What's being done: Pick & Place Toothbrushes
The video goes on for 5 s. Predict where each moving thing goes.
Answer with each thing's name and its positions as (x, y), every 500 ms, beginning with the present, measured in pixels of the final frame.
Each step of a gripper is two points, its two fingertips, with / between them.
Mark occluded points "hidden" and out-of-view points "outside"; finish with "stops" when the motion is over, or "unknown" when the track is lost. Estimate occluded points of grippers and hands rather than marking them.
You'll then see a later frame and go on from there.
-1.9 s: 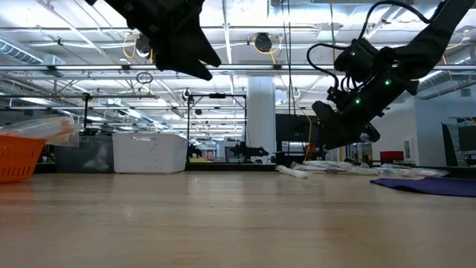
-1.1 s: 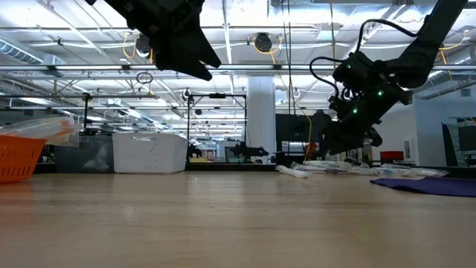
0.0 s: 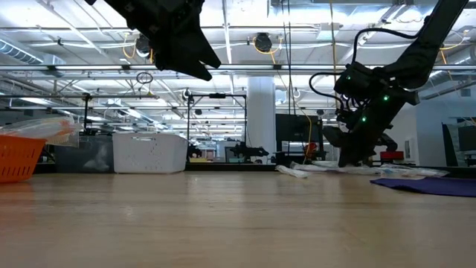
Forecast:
green toothbrush in wrapper: (332, 165) (319, 158) (286, 96) (277, 37) (284, 12) (286, 8) (285, 9) (278, 16) (230, 43) (175, 84) (145, 124)
robot's left gripper: (212, 78)/(219, 66) (213, 77)/(220, 65) (219, 67)/(229, 53) (237, 33)/(247, 13) (246, 4)/outside outside outside outside (234, 1)/(235, 1) (174, 63)/(174, 63) (152, 99)/(152, 99)
robot's right gripper: (341, 165)/(343, 165) (332, 158)/(332, 158) (301, 102)/(301, 102) (295, 37)/(295, 37) (300, 24)/(300, 24) (303, 13)/(303, 13) (300, 17)/(300, 17) (299, 20)/(299, 20) (297, 41)/(298, 50) stops

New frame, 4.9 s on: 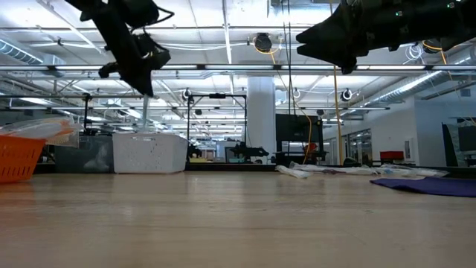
green toothbrush in wrapper: (145, 121) (142, 143) (147, 143) (145, 149) (143, 155) stops
blue toothbrush in wrapper: (390, 172) (390, 172) (390, 172) (390, 172) (390, 172) (390, 172) (390, 172) (390, 172) (390, 172) (364, 138) (332, 96)
robot's left gripper: (152, 96)/(153, 96) (150, 121)/(151, 121) (153, 121)/(157, 120) (150, 126)/(164, 126) (183, 113)/(193, 108) (198, 100)/(205, 94) (198, 93)/(206, 88) (198, 92)/(205, 85) (198, 91)/(206, 85) (198, 91)/(206, 84) (205, 85)/(213, 77)
robot's right gripper: (297, 41)/(298, 51) (297, 41)/(298, 51) (297, 41)/(298, 51) (297, 43)/(298, 53) (297, 81)/(301, 86) (336, 135)/(345, 136) (380, 160)/(390, 159) (394, 166)/(405, 165) (404, 174)/(412, 173) (402, 168)/(402, 168) (351, 127)/(351, 127)

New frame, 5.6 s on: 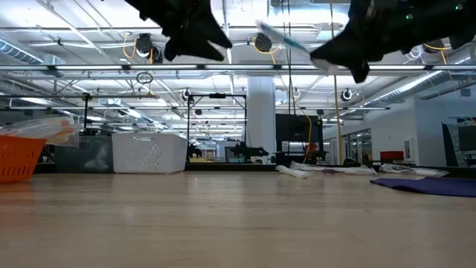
blue toothbrush in wrapper: (294, 45) (282, 22) (274, 19) (273, 24) (265, 28) (254, 33) (244, 39) (164, 58) (126, 84) (106, 103) (98, 136)
robot's left gripper: (224, 58)/(231, 47) (240, 20)/(246, 3) (249, 13)/outside (257, 24)/(262, 7) (262, 5)/(263, 4) (264, 9)/(264, 8) (244, 25)/(244, 25) (171, 46)/(171, 46) (134, 72)/(134, 72) (113, 88)/(114, 88) (105, 117)/(105, 117)
robot's right gripper: (312, 59)/(312, 59) (302, 39)/(302, 39) (287, 36)/(287, 37) (287, 38)/(287, 38) (287, 41)/(287, 42) (287, 39)/(287, 46) (288, 37)/(287, 51) stops

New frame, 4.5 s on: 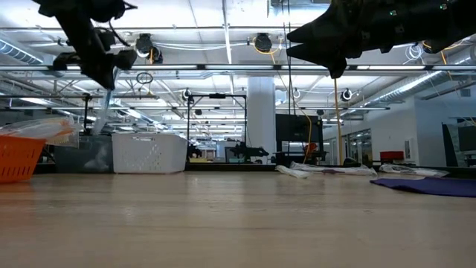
blue toothbrush in wrapper: (106, 103) (98, 136) (97, 146) (95, 154) (94, 156) stops
purple toothbrush in wrapper: (334, 170) (334, 170) (334, 170) (334, 170) (334, 170) (334, 170) (334, 170) (334, 170) (334, 170) (332, 168) (297, 146)
robot's left gripper: (113, 88)/(114, 88) (105, 117)/(105, 117) (98, 125)/(101, 125) (92, 125)/(108, 123) (118, 105)/(131, 99) (157, 91)/(163, 82) (182, 99)/(186, 89) (188, 95)/(191, 84) (190, 90)/(192, 78) (190, 90)/(192, 78) (194, 83)/(196, 70)
robot's right gripper: (288, 40)/(288, 52) (288, 40)/(288, 53) (288, 40)/(288, 53) (288, 40)/(288, 53) (286, 72)/(289, 81) (306, 125)/(313, 127) (340, 155)/(349, 153) (358, 164)/(367, 161) (367, 172)/(375, 169) (370, 173)/(370, 173) (333, 140)/(333, 140)

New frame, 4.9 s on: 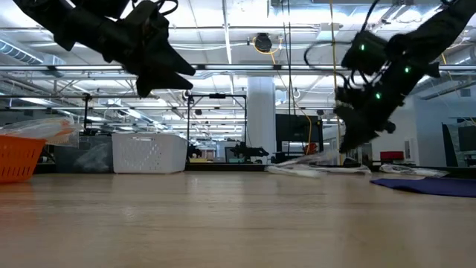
purple toothbrush in wrapper: (306, 159) (257, 93) (250, 70) (261, 91) (271, 96) (251, 87) (210, 77) (169, 67) (77, 56) (12, 56) (2, 57)
robot's left gripper: (192, 86)/(194, 73) (199, 71)/(200, 57) (204, 54)/(203, 37) (241, 74)/(244, 57) (275, 87)/(282, 73) (280, 93)/(286, 81) (279, 95)/(280, 95) (229, 76)/(229, 76) (61, 54)/(61, 54) outside outside
robot's right gripper: (344, 153)/(344, 153) (306, 82)/(306, 82) (298, 55)/(298, 55) (289, 59)/(289, 59) (290, 54)/(290, 54) (290, 53)/(290, 53) (290, 55)/(290, 55) (290, 50)/(290, 56) stops

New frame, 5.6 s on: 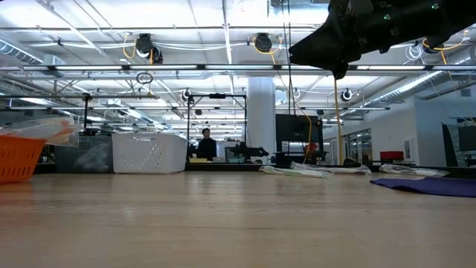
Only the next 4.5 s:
dark toothbrush in wrapper: (331, 169) (331, 169) (331, 169) (331, 169) (331, 169) (330, 169) (329, 169) (335, 168) (309, 154) (274, 103)
robot's left gripper: outside outside outside (128, 41)/(127, 35) (185, 61)/(185, 56) (188, 71)/(189, 65) (189, 71)/(189, 66) (189, 71)/(189, 66) (190, 68)/(191, 63) (202, 46)/(203, 38)
robot's right gripper: (290, 53)/(291, 60) (290, 53)/(291, 60) (290, 53)/(291, 60) (300, 99)/(304, 102) (326, 134)/(331, 134) (349, 149)/(354, 148) (356, 169)/(362, 168) (358, 173)/(359, 173) (343, 150)/(343, 150) (304, 96)/(304, 96)

